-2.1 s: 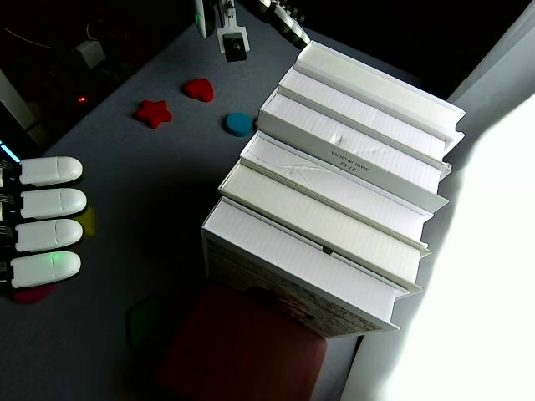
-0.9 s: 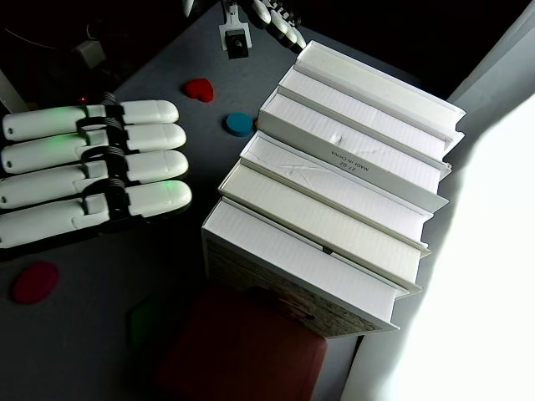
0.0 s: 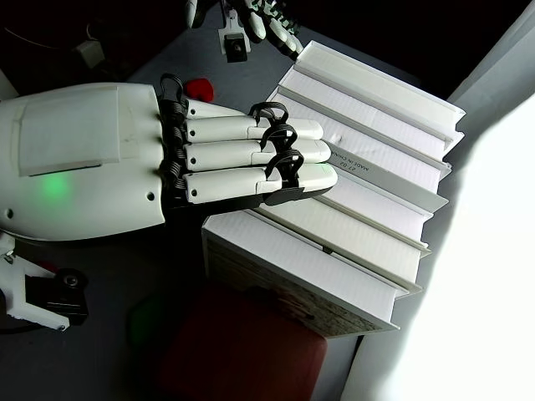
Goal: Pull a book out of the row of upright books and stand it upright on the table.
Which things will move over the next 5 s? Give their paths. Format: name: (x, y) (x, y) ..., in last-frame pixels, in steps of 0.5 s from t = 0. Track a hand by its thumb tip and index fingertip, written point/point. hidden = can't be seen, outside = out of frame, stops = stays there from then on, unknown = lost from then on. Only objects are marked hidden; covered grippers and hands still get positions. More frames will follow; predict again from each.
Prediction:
white book with dark cover and creased top: (305, 225) (303, 225) (276, 202) (252, 182) (241, 175) (230, 168) (221, 162) (221, 162) (220, 160) (217, 154) (216, 155)
left robot hand: (226, 188)/(337, 176) (234, 188)/(349, 175) (171, 167)/(278, 146) (118, 150)/(219, 121) (105, 146)/(204, 111) (91, 143)/(188, 101) (85, 144)/(180, 86) (106, 158)/(199, 61) (114, 157)/(203, 75) (139, 133)/(219, 16) (142, 141)/(221, 31)

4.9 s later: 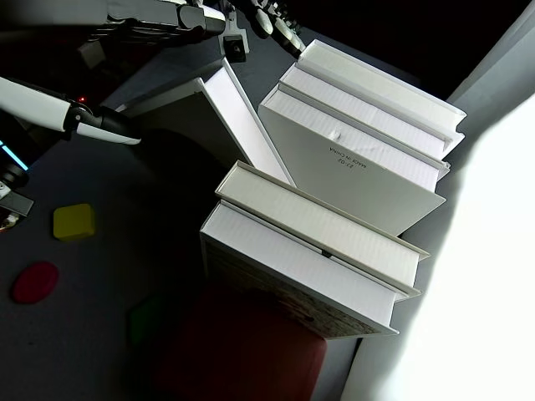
white book with dark cover and creased top: (217, 155) (212, 157) (203, 163) (175, 159) (142, 147) (132, 141) (115, 137) (106, 126) (107, 124) (121, 120) (130, 113)
white book with brown picture cover: (278, 287) (268, 303) (259, 315) (251, 328) stops
cream book: (292, 255) (285, 268) (279, 280) (271, 293) (265, 296) (265, 296) (270, 297) stops
white book with column logo: (318, 190) (317, 194) (317, 195) (314, 195) (308, 195) stops
left robot hand: (140, 140)/(224, 25) (150, 143)/(207, 54) (138, 154)/(194, 81) (107, 146)/(161, 85) (77, 129)/(123, 77) (65, 118)/(109, 71) (48, 112)/(86, 69) (35, 98)/(68, 55) (39, 96)/(75, 61) (68, 100)/(123, 83) (90, 98)/(163, 92)

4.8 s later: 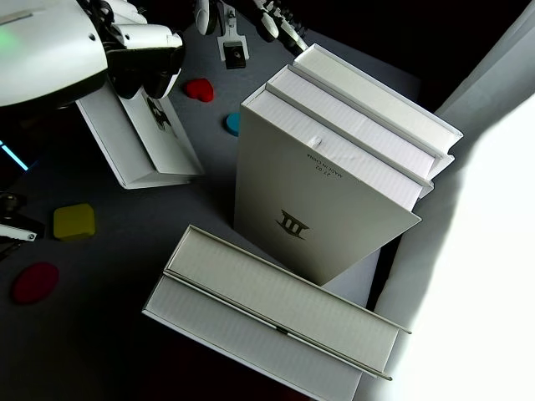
white book with dark cover and creased top: (131, 114) (128, 112) (129, 106) (136, 106) (140, 122) (133, 135) (140, 136) (173, 134) (186, 125) (179, 127) (176, 128)
left robot hand: (90, 102)/(162, 97) (90, 92)/(164, 85) (95, 76)/(169, 63) (100, 71)/(171, 54) (95, 92)/(169, 74) (82, 110)/(169, 89) (90, 115)/(186, 91) (144, 92)/(229, 60) (134, 74)/(237, 43) (105, 61)/(220, 35) (75, 75)/(184, 49)

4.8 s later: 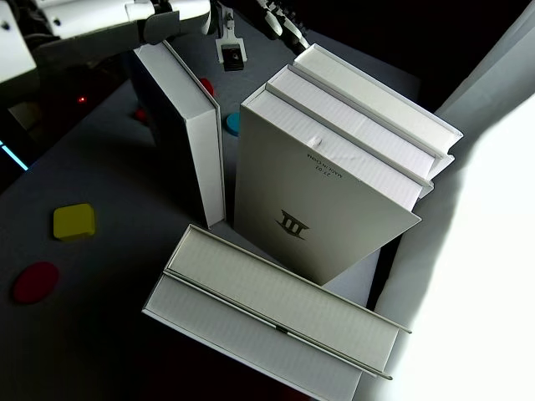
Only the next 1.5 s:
left robot hand: (88, 54)/(209, 29) (56, 105)/(145, 78) (25, 156)/(82, 127) (0, 196)/(31, 165)
right robot hand: (206, 34)/(280, 35) (207, 23)/(292, 27) (207, 12)/(303, 20) (208, 3)/(313, 13)

